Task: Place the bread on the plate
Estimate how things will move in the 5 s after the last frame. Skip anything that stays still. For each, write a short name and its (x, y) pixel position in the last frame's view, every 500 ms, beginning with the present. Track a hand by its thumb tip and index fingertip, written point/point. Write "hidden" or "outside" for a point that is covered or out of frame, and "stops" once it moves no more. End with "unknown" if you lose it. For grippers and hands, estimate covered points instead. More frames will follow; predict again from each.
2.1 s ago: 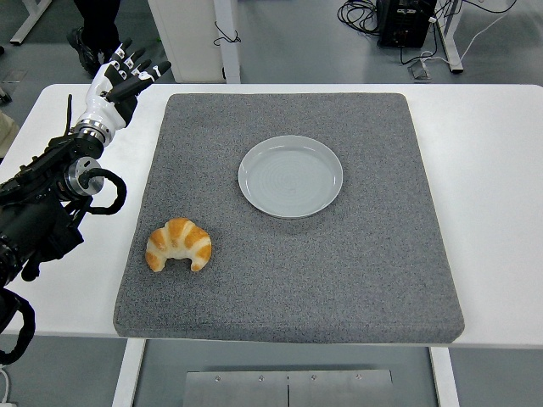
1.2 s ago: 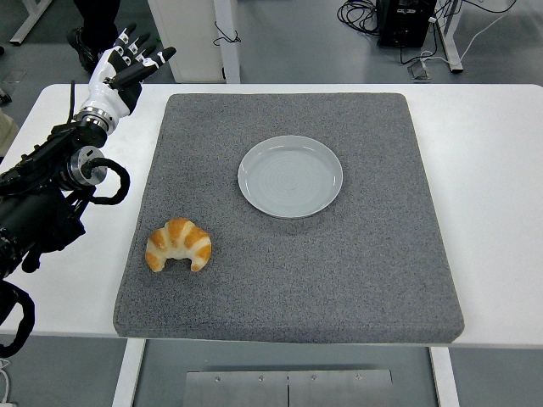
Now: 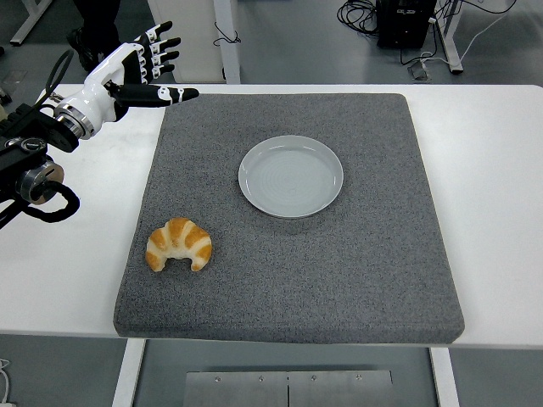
croissant: (179, 243) (179, 243) (179, 243) (179, 243) (179, 243) (179, 243) (179, 243) (180, 239) (180, 230) (167, 183) (150, 116)
white and black robot hand: (198, 93)/(171, 24) (194, 165)/(197, 78) (182, 198)/(197, 113) (172, 233)/(200, 152) (162, 255)/(195, 177) (173, 264)/(206, 187) (179, 264)/(209, 188) (182, 258)/(209, 202) (183, 245)/(204, 210) (171, 197)/(191, 167) (156, 132)/(175, 99)

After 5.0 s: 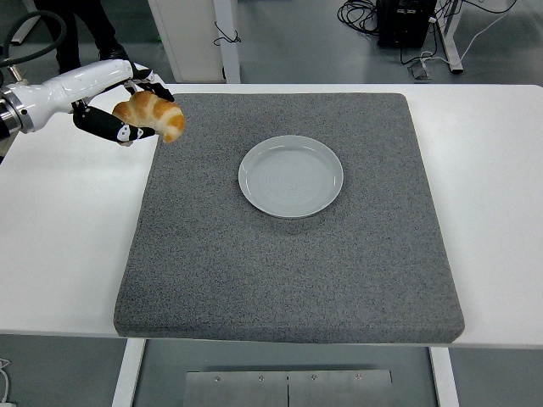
croissant: (148, 117) (187, 101) (235, 91) (283, 119) (297, 153) (296, 169) (292, 172) (293, 171) (295, 170) (292, 173) (292, 173)
white and black robot hand: (154, 132)/(173, 100) (192, 117)/(210, 85) (239, 106)/(260, 77) (284, 132)/(309, 108) (298, 165)/(321, 144) (297, 181)/(319, 160) (293, 184)/(313, 163) (293, 184)/(317, 158) (295, 184)/(325, 146) (293, 174)/(330, 107) (284, 97)/(297, 11)

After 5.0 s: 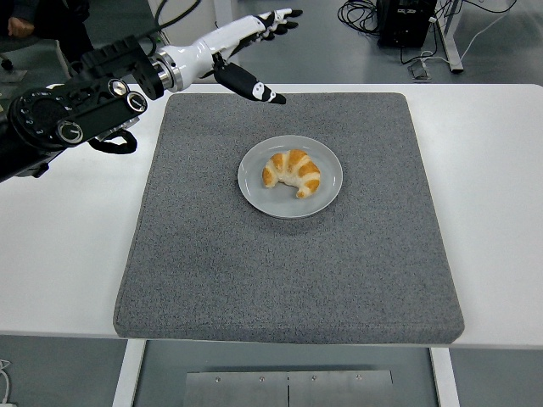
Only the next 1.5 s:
white and black robot hand: (285, 101)/(301, 12) (252, 45)/(226, 0) (215, 43)/(177, 7) (184, 56)/(146, 24)

